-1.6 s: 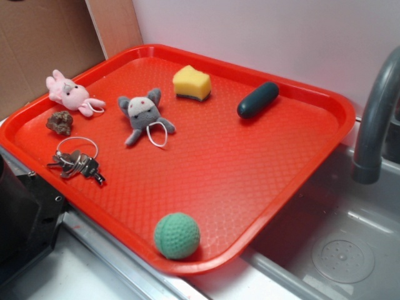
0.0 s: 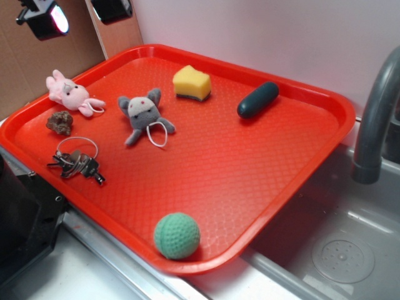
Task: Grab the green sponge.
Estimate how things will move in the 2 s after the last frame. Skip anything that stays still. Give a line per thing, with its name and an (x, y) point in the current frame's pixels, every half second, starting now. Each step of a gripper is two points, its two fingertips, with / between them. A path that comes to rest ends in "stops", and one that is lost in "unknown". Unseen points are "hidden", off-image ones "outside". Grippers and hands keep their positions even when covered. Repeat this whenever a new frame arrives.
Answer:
yellow and green sponge: (192, 83) (192, 83) (192, 83) (189, 84) (162, 63)
gray plush animal: (144, 115) (144, 115) (144, 115) (148, 105) (141, 115)
robot's right gripper: (68, 35)/(118, 20) (118, 51)/(166, 37) (166, 68)/(210, 55) (176, 95)/(217, 84) (161, 78)/(184, 73)

